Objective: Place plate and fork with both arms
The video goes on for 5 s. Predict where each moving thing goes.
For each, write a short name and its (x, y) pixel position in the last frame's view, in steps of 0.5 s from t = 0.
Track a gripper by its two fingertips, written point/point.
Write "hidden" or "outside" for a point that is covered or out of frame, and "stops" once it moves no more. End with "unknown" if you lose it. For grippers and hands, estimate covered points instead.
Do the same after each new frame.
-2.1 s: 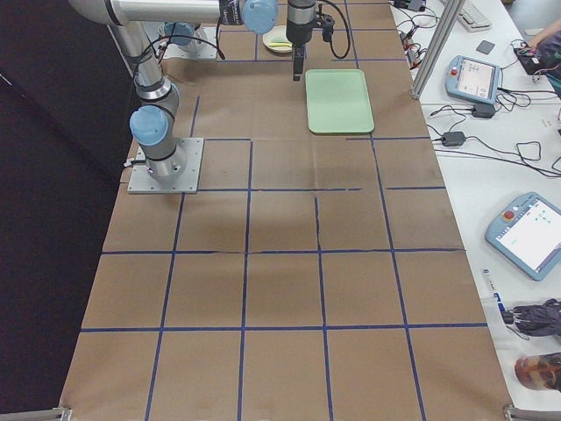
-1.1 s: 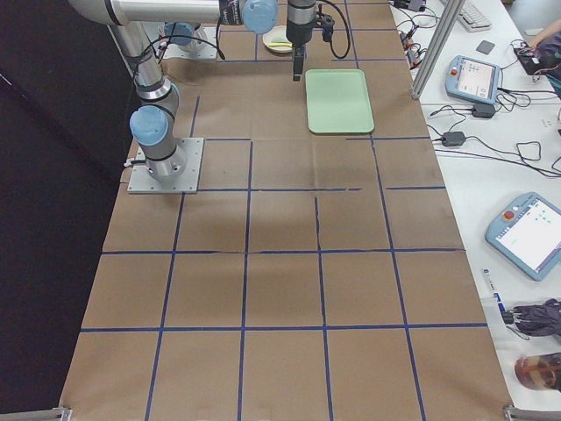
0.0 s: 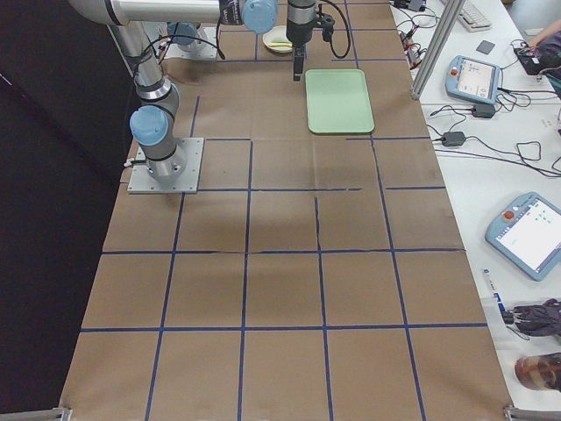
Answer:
white round plate: (281, 39) (281, 39) (281, 39) (281, 39) (281, 39) (281, 39) (282, 39) (282, 39) (286, 40) (293, 42) (304, 48)
yellow plastic fork: (282, 45) (282, 45) (282, 45) (282, 45) (282, 45) (282, 45) (283, 44) (284, 44) (288, 45) (295, 48) (306, 54)
pale green spoon: (283, 40) (283, 40) (283, 40) (283, 40) (283, 40) (283, 40) (284, 40) (284, 40) (288, 41) (296, 43) (307, 49)
robot's left gripper: outside outside/(284, 4) (287, 7)/(284, 16) (285, 17)/(284, 24) (282, 22)/(282, 28) (282, 25)/(281, 29) (282, 27)/(282, 30) (282, 28)/(282, 30) (284, 27)/(284, 27) (291, 28)/(291, 28) (302, 35)/(302, 35)

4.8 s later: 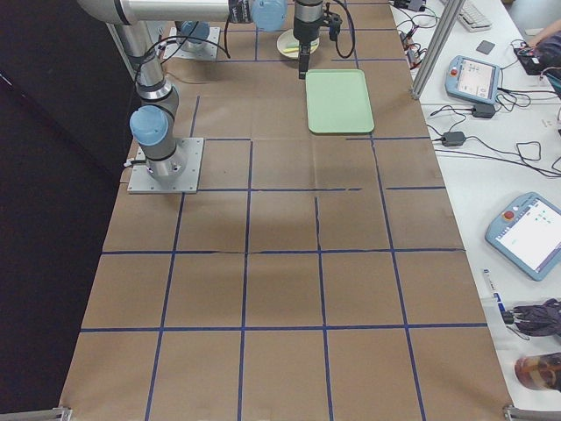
white round plate: (297, 44) (314, 54) (324, 68) (333, 81) (341, 93) stops
yellow plastic fork: (299, 49) (316, 60) (326, 74) (335, 88) (343, 99) stops
pale green spoon: (300, 45) (317, 55) (327, 69) (336, 82) (343, 94) stops
robot's left gripper: (297, 32)/(297, 32) (311, 41)/(311, 42) (326, 59)/(326, 60) (335, 74)/(335, 74) (336, 78)/(336, 79) (336, 79)/(336, 79) (331, 73)/(332, 77) (314, 35)/(315, 44) outside/(279, 2) outside outside
robot's right gripper: (303, 61)/(302, 78) (304, 61)/(303, 79) (304, 62)/(303, 79) (305, 62)/(304, 79) (304, 62)/(303, 79) (305, 62)/(304, 79) (305, 61)/(304, 78) (306, 61)/(304, 78) (311, 62)/(310, 80) (326, 64)/(326, 81) (341, 61)/(340, 77)

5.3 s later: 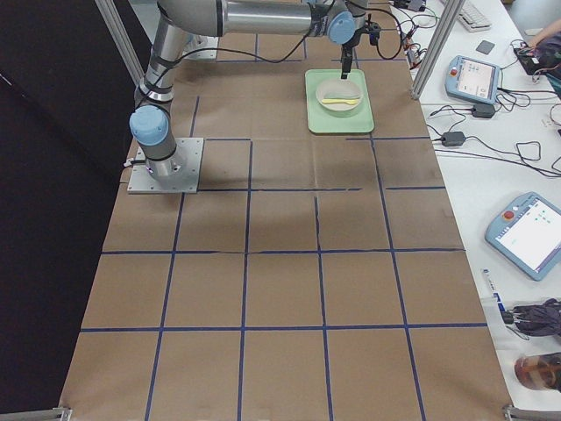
yellow plastic fork: (340, 101) (340, 101) (340, 101) (340, 101) (340, 101) (340, 101) (340, 102) (341, 99) (342, 94) (344, 96) (345, 113)
robot's right gripper: (343, 65)/(343, 80) (342, 78)/(343, 92) (341, 89)/(342, 99) (340, 93)/(340, 100) (338, 96)/(338, 104) (337, 99)/(337, 106) (338, 100)/(338, 105) (338, 100)/(338, 102) (339, 92)/(339, 95) (342, 94)/(342, 96) (343, 113)/(343, 115)

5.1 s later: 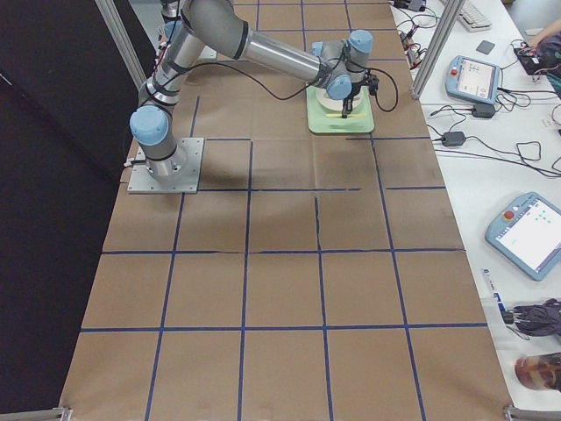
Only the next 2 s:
robot's right gripper: (344, 115)/(344, 117) (346, 121)/(346, 124) (345, 114)/(346, 124) (339, 89)/(340, 105) (318, 75)/(318, 92)

